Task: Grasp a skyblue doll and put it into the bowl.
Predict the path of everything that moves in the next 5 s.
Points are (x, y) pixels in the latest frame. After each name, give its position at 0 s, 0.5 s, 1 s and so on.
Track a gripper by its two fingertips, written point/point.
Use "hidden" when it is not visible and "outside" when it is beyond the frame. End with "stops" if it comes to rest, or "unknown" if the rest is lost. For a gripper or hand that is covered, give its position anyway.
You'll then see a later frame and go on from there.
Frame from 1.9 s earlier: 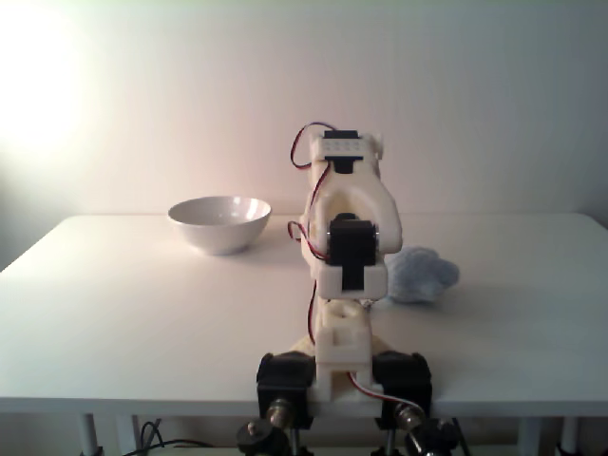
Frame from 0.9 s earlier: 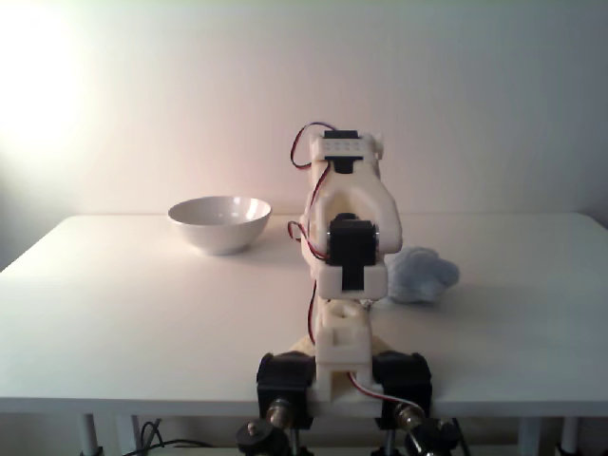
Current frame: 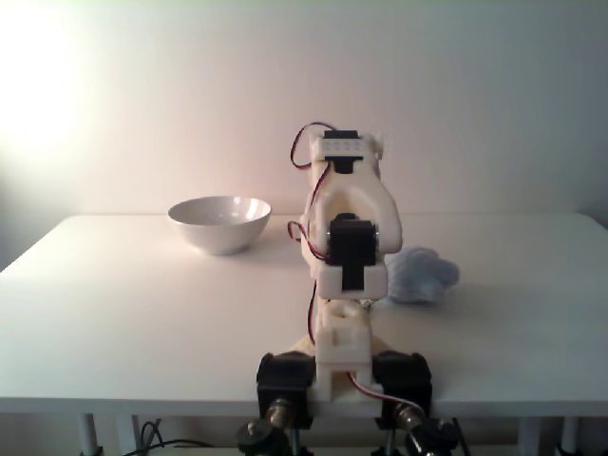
white robot gripper: (334, 247)/(326, 247) (334, 247)/(326, 247) (334, 209)/(326, 209) (335, 178)/(326, 178) (351, 158)/(343, 158) (391, 155)/(385, 154) (433, 161)/(427, 158) (443, 160)/(436, 156) (453, 179)/(417, 168) (463, 199)/(397, 180) (454, 230)/(364, 187)

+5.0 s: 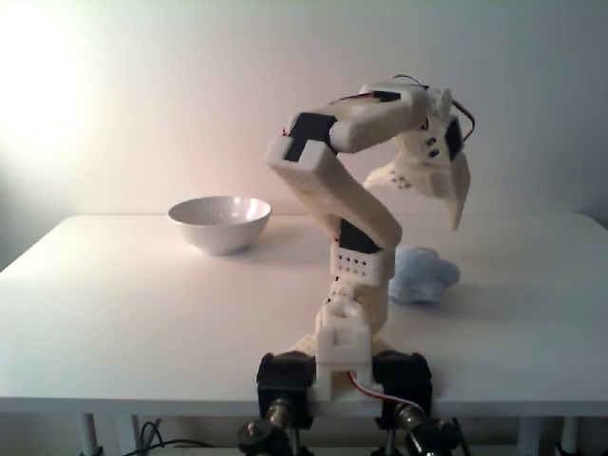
sky-blue plush doll with keychain: (418, 275) (418, 275) (418, 275) (418, 275) (417, 275) (417, 276) (423, 274) (431, 271) (445, 230) (462, 178) (442, 106)
white robot gripper: (454, 230)/(364, 187) (444, 256)/(353, 208) (451, 269)/(362, 227) (457, 283)/(371, 246) (453, 287)/(369, 254) (446, 288)/(378, 265) (447, 283)/(397, 270) (452, 274)/(417, 268) (466, 228)/(435, 227) (481, 174)/(453, 175) (461, 99)/(434, 102)

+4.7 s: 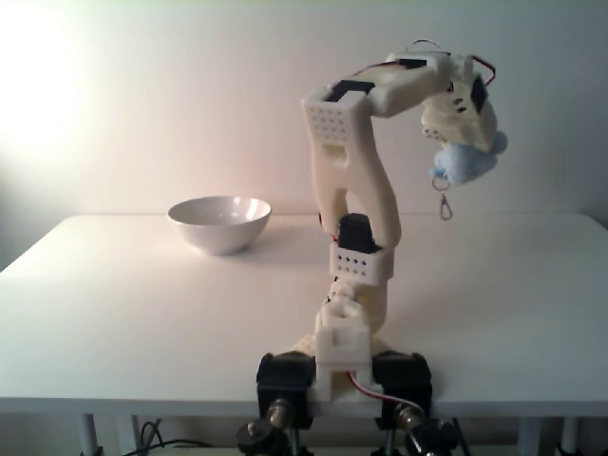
sky-blue plush doll with keychain: (468, 158) (425, 72) (373, 17) (309, 9) (264, 50) (227, 88) (208, 113) (201, 130) (199, 144) (203, 173) (216, 188)
white robot gripper: (487, 152)/(460, 155) (444, 64)/(418, 66) (388, 10)/(364, 11) (313, 6)/(292, 6) (269, 47)/(247, 45) (230, 84)/(208, 81) (211, 109)/(189, 106) (204, 126)/(183, 123) (202, 141)/(181, 138) (207, 171)/(186, 167) (220, 187)/(199, 184)

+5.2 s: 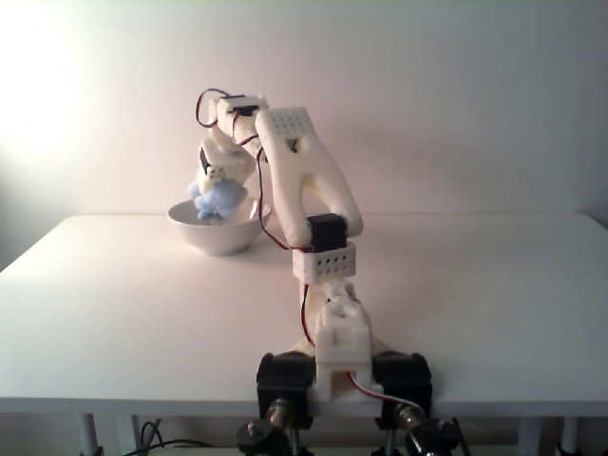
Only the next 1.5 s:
sky-blue plush doll with keychain: (218, 195) (215, 199) (208, 212) (206, 214)
white robot gripper: (222, 194)/(200, 190) (226, 197)/(191, 194) (235, 198)/(168, 194) (231, 175)/(164, 171)

